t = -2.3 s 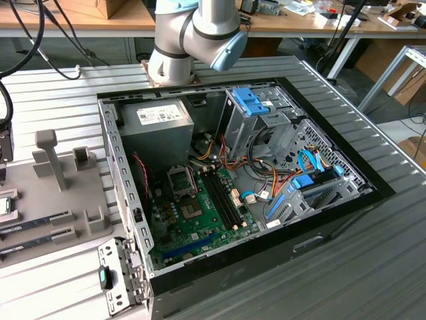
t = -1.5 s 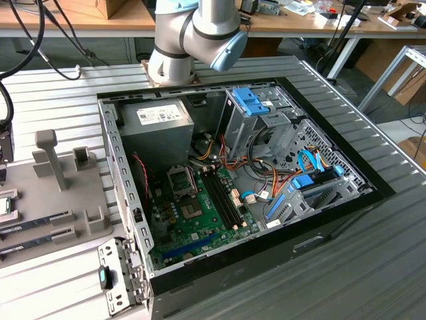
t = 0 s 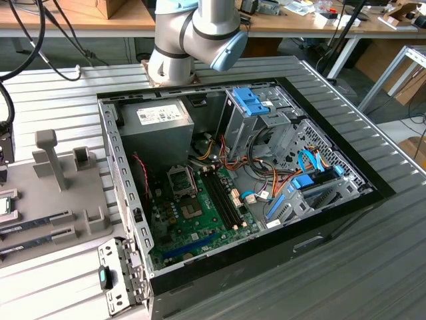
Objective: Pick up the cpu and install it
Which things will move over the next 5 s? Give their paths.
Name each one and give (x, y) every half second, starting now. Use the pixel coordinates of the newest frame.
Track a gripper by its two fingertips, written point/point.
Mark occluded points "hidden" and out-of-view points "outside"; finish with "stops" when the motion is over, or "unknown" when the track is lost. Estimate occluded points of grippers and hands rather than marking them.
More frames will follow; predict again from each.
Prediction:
gripper: (3, 177)/outside (3, 179)/outside (4, 179)/outside (4, 179)/outside (5, 180)/outside (5, 181)/outside (6, 182)/outside stops

